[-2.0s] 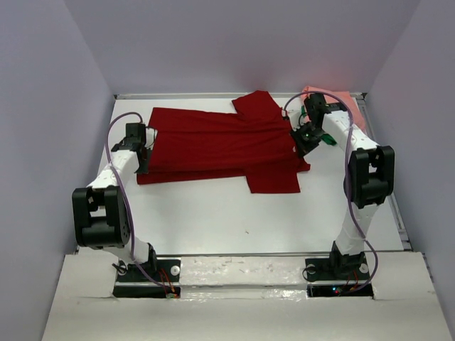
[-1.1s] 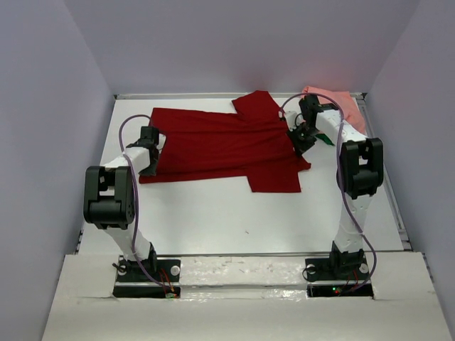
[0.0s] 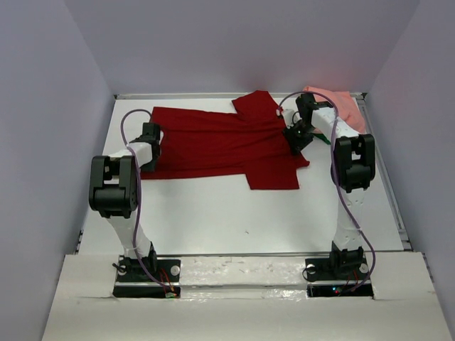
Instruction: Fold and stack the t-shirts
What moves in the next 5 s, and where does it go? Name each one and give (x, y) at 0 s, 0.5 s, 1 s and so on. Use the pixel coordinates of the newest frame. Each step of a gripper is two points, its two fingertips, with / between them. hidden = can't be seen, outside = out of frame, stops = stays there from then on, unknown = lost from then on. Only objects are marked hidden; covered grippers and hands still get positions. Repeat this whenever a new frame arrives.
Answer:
robot's left gripper: (130, 165)/(144, 170) (123, 162)/(144, 168) (112, 144)/(136, 150) (130, 150)/(153, 157) (157, 151)/(178, 159) (161, 151)/(181, 160) (159, 154)/(180, 162) stops
robot's right gripper: (293, 155)/(300, 151) (291, 157)/(305, 147) (296, 135)/(312, 123) (289, 150)/(303, 139) (282, 176)/(292, 166) (297, 194)/(309, 181) (293, 197)/(305, 185) (290, 192)/(301, 181) (288, 192)/(299, 181) (290, 191)/(296, 185) (294, 189)/(294, 189)

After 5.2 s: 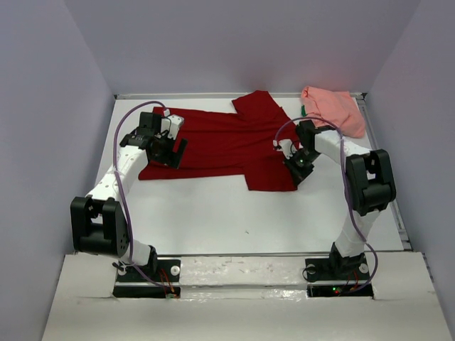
robot's right gripper: (295, 186)/(295, 186) (291, 156)/(291, 156) (284, 141)/(284, 141) (280, 130)/(280, 130) (278, 127)/(278, 127) (282, 127)/(282, 127) (281, 123)/(281, 123) (279, 120)/(279, 120) (278, 121)/(278, 121) (272, 127)/(285, 118) (275, 121)/(290, 111)

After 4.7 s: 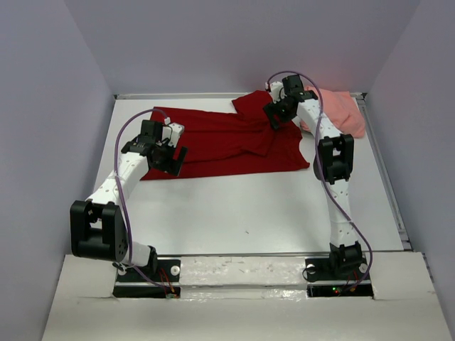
robot's left gripper: (158, 163)/(179, 171) (159, 161)/(180, 170) (167, 165)/(186, 174) (170, 165)/(189, 174) stops
robot's right gripper: (272, 127)/(287, 118) (276, 111)/(292, 100) (267, 149)/(280, 139) (257, 164)/(267, 155) (255, 169)/(265, 159) (256, 160)/(266, 149) (260, 160)/(268, 151) (264, 156)/(264, 156) (264, 148)/(264, 148) (262, 134)/(262, 134) (259, 126)/(259, 126)

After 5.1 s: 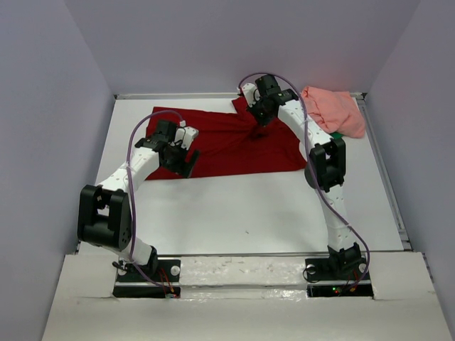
robot's left gripper: (171, 165)/(191, 175) (171, 165)/(190, 175) (171, 165)/(190, 175) (171, 165)/(190, 175) (170, 165)/(190, 175) (170, 165)/(190, 175) (170, 165)/(190, 175) (170, 166)/(189, 176) (170, 167)/(189, 176) (166, 163)/(186, 172) (154, 167)/(173, 174)
robot's right gripper: (259, 124)/(259, 124) (256, 119)/(256, 119) (249, 132)/(262, 117) (257, 135)/(270, 119) (261, 132)/(273, 114) (263, 140)/(274, 123) (263, 143)/(274, 126) (261, 133)/(271, 115) (262, 132)/(272, 114) (272, 137)/(284, 121) (285, 141)/(300, 125)

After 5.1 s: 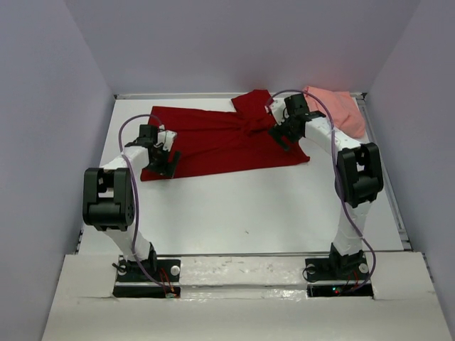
dark red t-shirt: (224, 137) (224, 137) (225, 138) (226, 140) (225, 145) (224, 149) stops
robot's left gripper: (152, 169)/(172, 175) (152, 170)/(172, 176) (152, 169)/(172, 175) (151, 169)/(171, 175) (147, 181)/(167, 188) (145, 187)/(165, 195) (138, 148)/(160, 157) (156, 155)/(176, 164) (169, 152)/(188, 162) (175, 154)/(194, 164) (159, 150)/(180, 158)
robot's right gripper: (285, 146)/(300, 131) (279, 161)/(295, 148) (280, 166)/(295, 154) (285, 177)/(300, 165) (290, 183)/(306, 172) (293, 185)/(309, 174) (283, 143)/(299, 130) (272, 146)/(284, 133) (252, 138)/(262, 123) (246, 139)/(248, 135) (237, 141)/(241, 134)

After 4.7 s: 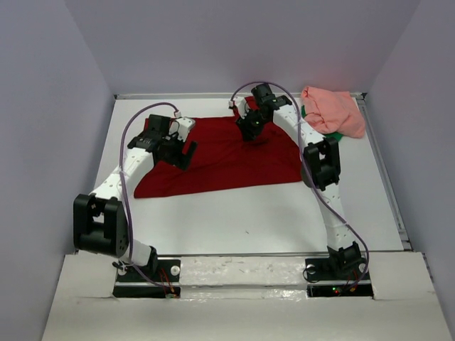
robot's left gripper: (170, 154)/(189, 164) (158, 151)/(179, 159) stops
robot's right gripper: (243, 141)/(246, 135) (237, 142)/(242, 134) (240, 140)/(245, 130) (242, 136)/(244, 133) (243, 141)/(245, 138) (244, 140)/(244, 140) (243, 138)/(243, 138) (243, 133)/(243, 133) (239, 132)/(239, 132) (235, 133)/(235, 132) (232, 140)/(240, 124)

